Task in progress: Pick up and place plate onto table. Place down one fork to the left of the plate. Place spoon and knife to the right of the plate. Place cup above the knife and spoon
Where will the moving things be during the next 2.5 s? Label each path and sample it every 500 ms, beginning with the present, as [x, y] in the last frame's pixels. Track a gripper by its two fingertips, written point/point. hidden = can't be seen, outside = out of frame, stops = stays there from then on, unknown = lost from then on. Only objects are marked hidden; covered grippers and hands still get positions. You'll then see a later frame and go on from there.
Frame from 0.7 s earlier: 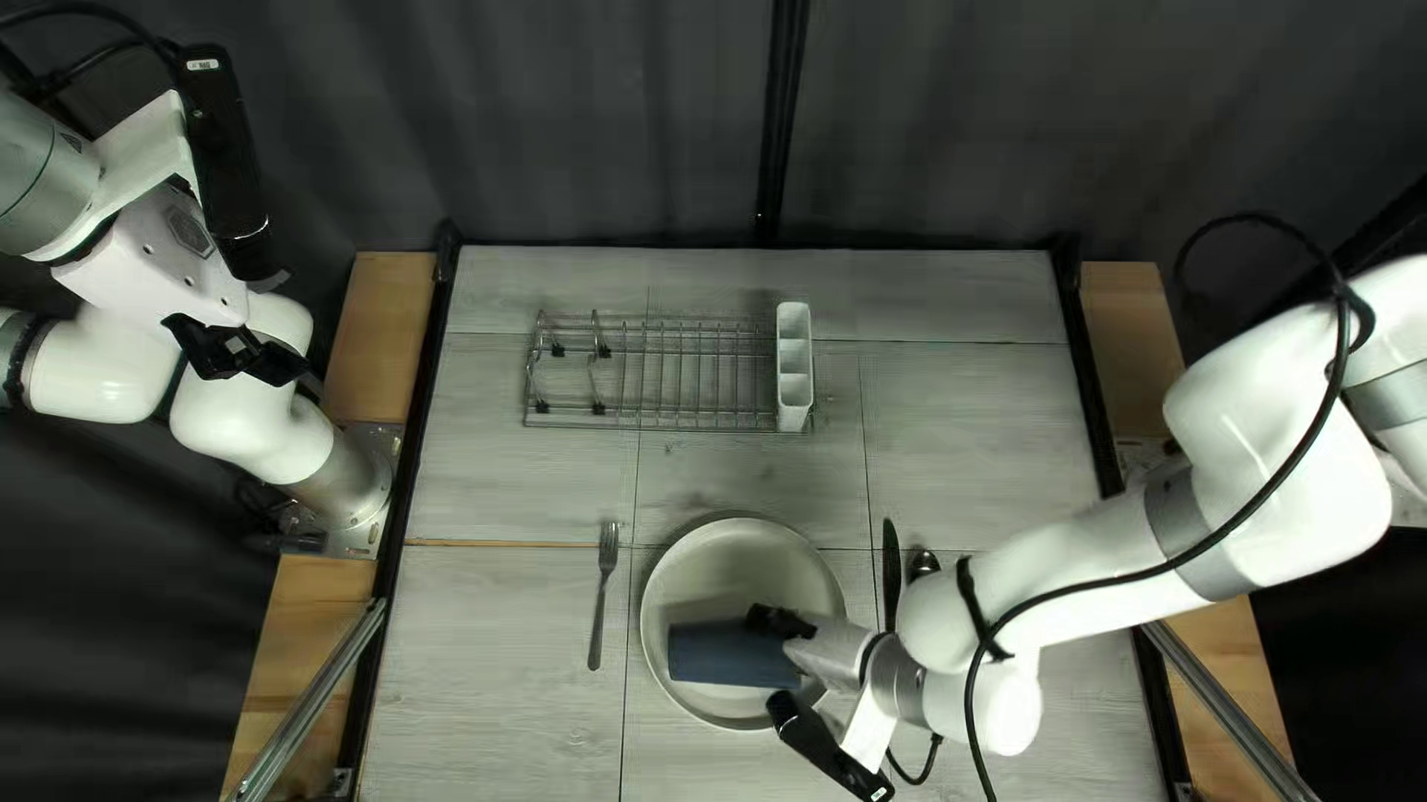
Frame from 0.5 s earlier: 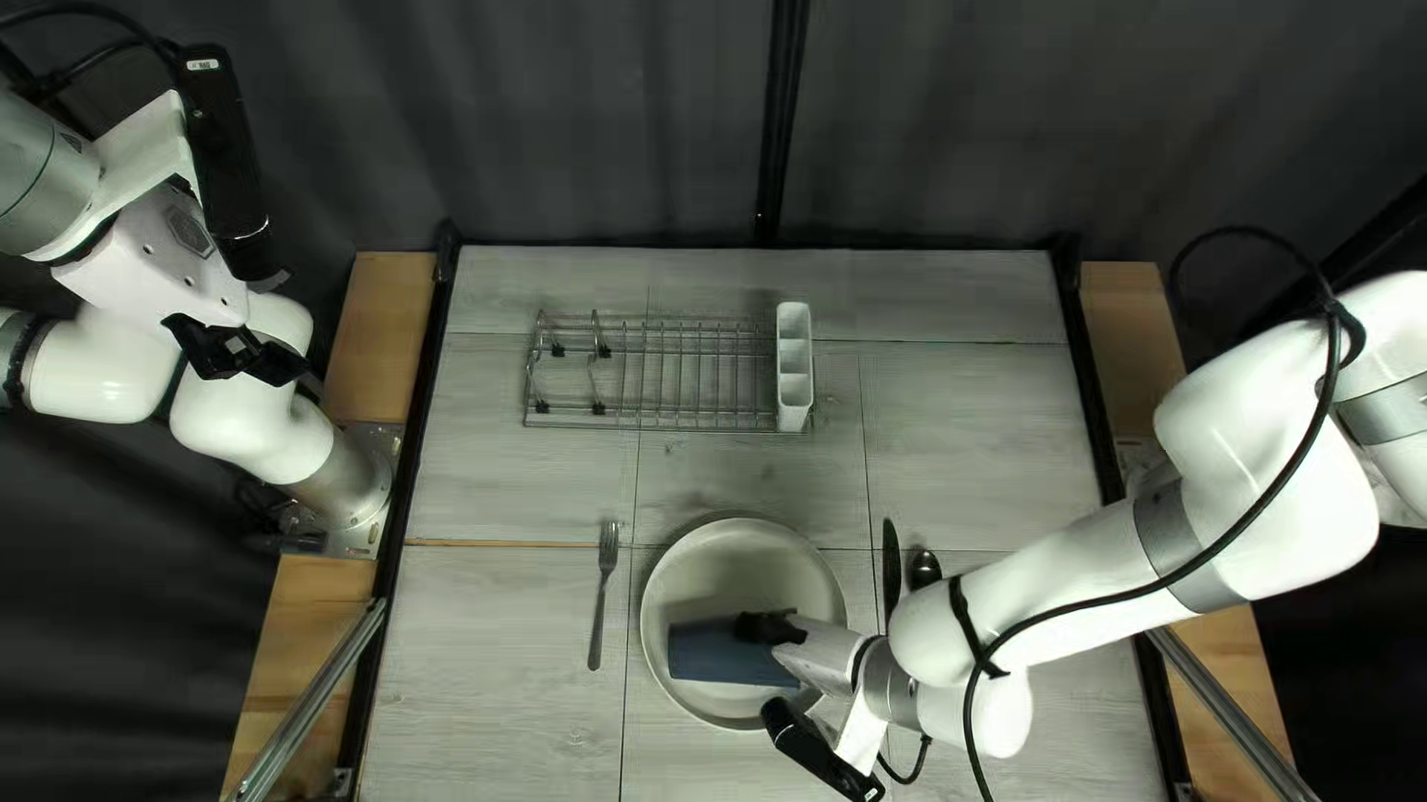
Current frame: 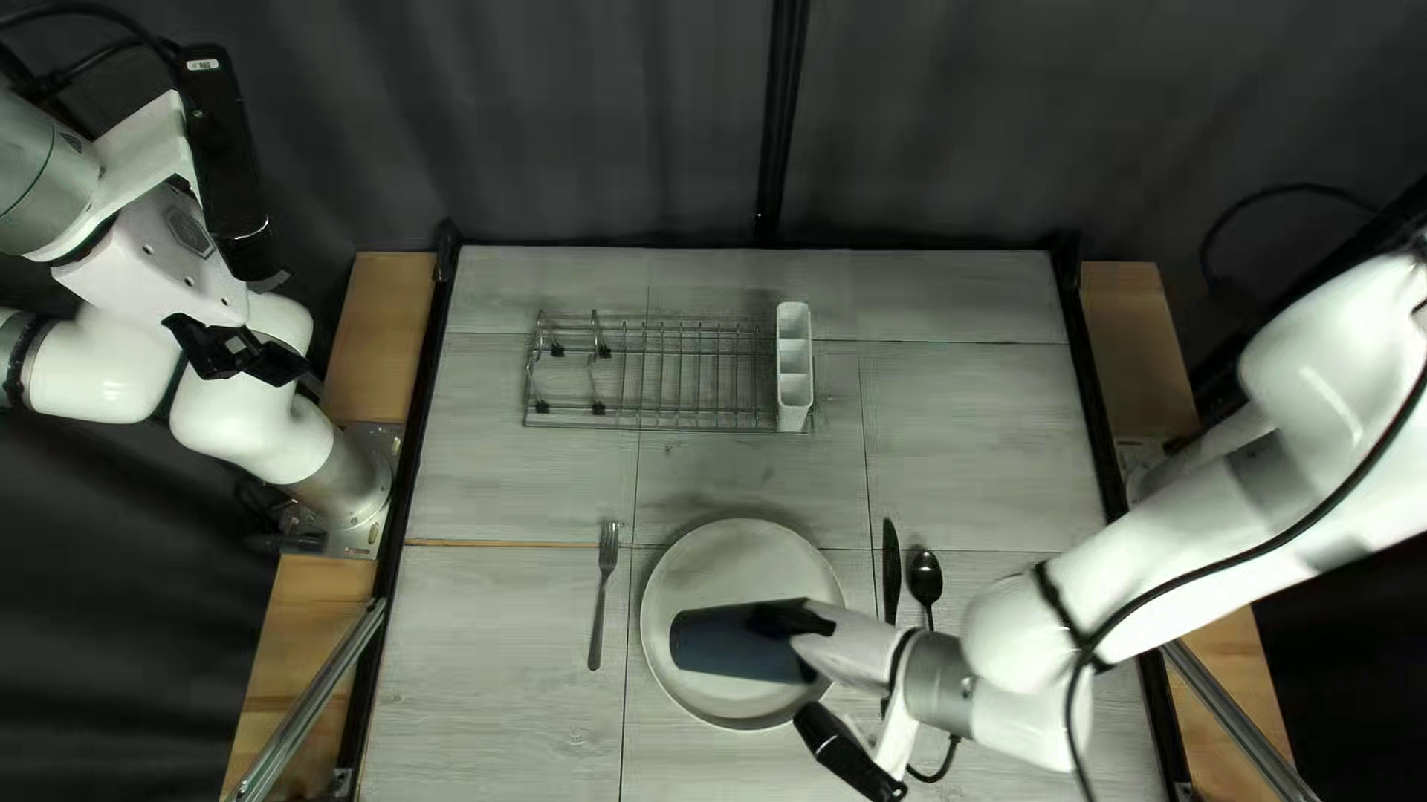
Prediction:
dark blue cup: [742, 642] [805, 581] [868, 496] [891, 454] stops
right gripper: [745, 619]/[754, 639] [797, 555]/[809, 572] [854, 479]/[868, 492] [874, 444]/[889, 454] stops

